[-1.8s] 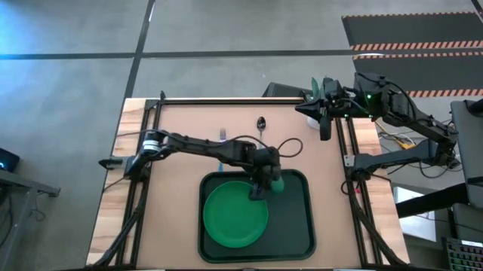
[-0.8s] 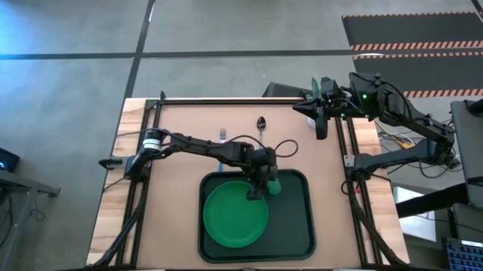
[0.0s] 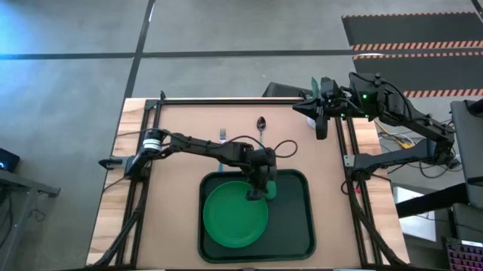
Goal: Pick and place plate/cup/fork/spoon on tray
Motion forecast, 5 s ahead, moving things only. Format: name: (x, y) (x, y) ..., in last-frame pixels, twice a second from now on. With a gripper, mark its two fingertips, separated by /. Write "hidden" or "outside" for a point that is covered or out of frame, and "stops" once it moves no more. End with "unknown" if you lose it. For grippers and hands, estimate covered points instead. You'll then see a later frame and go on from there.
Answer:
green cup: (269, 187) (275, 191) (280, 194) (283, 192) (286, 187) (288, 182) (289, 183) (289, 184) stops
robot's left gripper: (268, 191)/(267, 192) (271, 188)/(270, 193) (271, 188)/(271, 188) (249, 162)/(249, 162) (184, 113)/(184, 113) (180, 115)/(180, 115) (180, 119)/(180, 119) (175, 118)/(175, 118) (173, 116)/(173, 116) (167, 115)/(167, 115) (162, 114)/(162, 114)
robot's right gripper: (295, 106)/(295, 106) (295, 107)/(295, 107) (295, 107)/(295, 107) (297, 116)/(297, 116) (290, 147)/(290, 147) (282, 163)/(282, 163) (267, 167)/(266, 165) (281, 176)/(282, 172) (276, 182)/(278, 177) (271, 187)/(274, 183) (273, 190)/(276, 186)

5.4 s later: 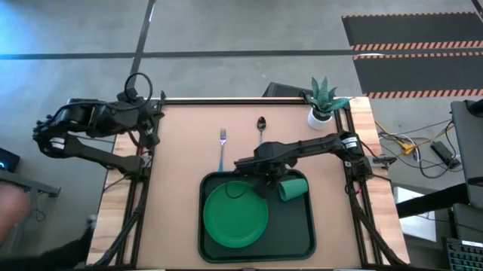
green cup: (293, 189) (295, 188) (297, 187) (298, 187) (298, 187) (297, 187) (296, 194) (291, 204) (289, 199) (295, 197) (302, 195)
robot's right gripper: (274, 185)/(278, 181) (283, 194)/(287, 190) (281, 192)/(285, 188) (285, 191)/(289, 187) (285, 188)/(288, 184) (285, 189)/(289, 185) (285, 190)/(288, 187) (287, 187)/(287, 187) (278, 186)/(279, 186) (288, 202)/(293, 197) (297, 203)/(301, 197)

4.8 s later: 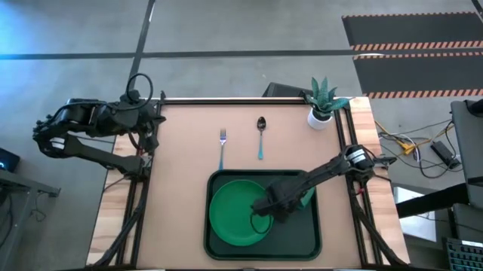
green cup: (302, 196) (300, 192) (287, 185) (275, 187) (284, 192) (291, 190) (294, 190) (301, 194) (300, 193) (298, 191) (297, 189)
robot's right gripper: (294, 204)/(298, 199) (299, 199)/(302, 193) (299, 196)/(299, 196) (284, 194)/(284, 194) (295, 199)/(295, 199) (304, 191)/(304, 191) (304, 189)/(304, 189) (312, 194)/(312, 194) (307, 188)/(307, 188) stops

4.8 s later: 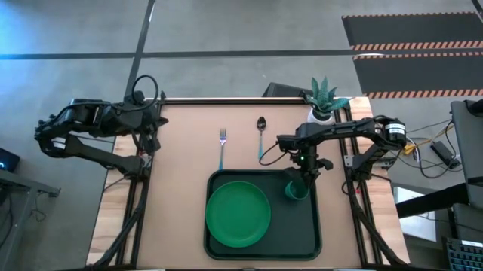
green plate: (239, 214) (239, 214) (239, 214) (239, 214) (239, 214) (239, 214) (239, 214) (239, 214) (239, 214) (244, 212) (250, 212)
robot's left gripper: (168, 121)/(168, 121) (168, 121)/(168, 121) (168, 121)/(168, 121) (168, 121)/(168, 121) (168, 121)/(168, 121) (204, 148)/(204, 148) (231, 174)/(231, 174) (244, 198)/(244, 198) (259, 210)/(259, 210) (268, 215)/(268, 215) (285, 217)/(285, 217)
robot's right gripper: (306, 188)/(306, 188) (305, 188)/(305, 188) (303, 188)/(305, 188) (301, 187)/(303, 186) (298, 183)/(300, 183) (268, 132)/(268, 131) (277, 126)/(277, 126) (281, 127)/(281, 127) stops

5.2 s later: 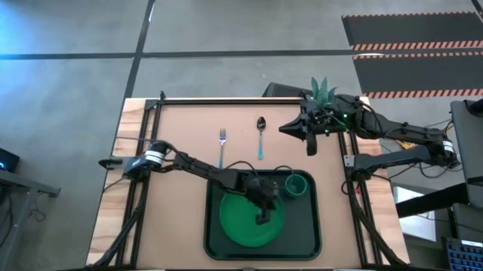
green cup: (295, 186) (295, 186) (295, 186) (295, 186) (295, 186) (295, 186) (291, 183) (283, 180) stops
green plate: (252, 213) (252, 213) (252, 213) (256, 216) (268, 223) (269, 223) (265, 221) (260, 219) stops
dark green tray: (263, 215) (263, 215) (263, 215) (263, 215) (263, 215) (262, 215) (258, 214) (253, 212) stops
robot's left gripper: (276, 210)/(276, 210) (233, 181)/(233, 181) (220, 187)/(220, 187) (228, 198)/(228, 198) (242, 203)/(242, 203) (226, 187)/(226, 187) (216, 186)/(216, 186) (212, 182)/(212, 182) (216, 149)/(216, 149) (217, 148)/(223, 153) (219, 149)/(227, 153)
robot's right gripper: (282, 128)/(282, 128) (293, 126)/(293, 126) (294, 126)/(294, 125) (294, 126)/(294, 126) (294, 126)/(294, 126) (295, 127)/(295, 127) (295, 127)/(295, 126) (294, 126)/(294, 126) (294, 125)/(294, 125) (295, 125)/(295, 125) (299, 124)/(299, 124)

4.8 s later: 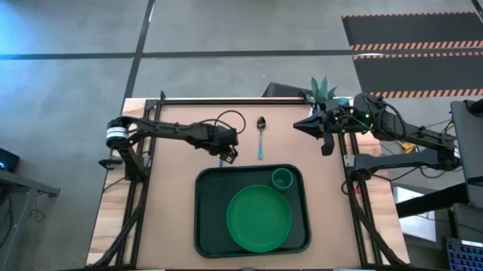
fork with blue handle: (222, 150) (222, 150) (222, 150) (216, 147) (203, 148) (206, 181) (208, 214) (208, 220) (208, 219) (208, 215) (209, 212)
robot's left gripper: (218, 149)/(225, 153) (219, 149)/(227, 153) (222, 151)/(226, 153) (217, 146)/(217, 146) (202, 150)/(202, 150) (210, 195)/(210, 195) (206, 219)/(206, 219) (207, 218)/(207, 218) (206, 217)/(206, 217) (208, 211)/(208, 211) (209, 207)/(212, 207)

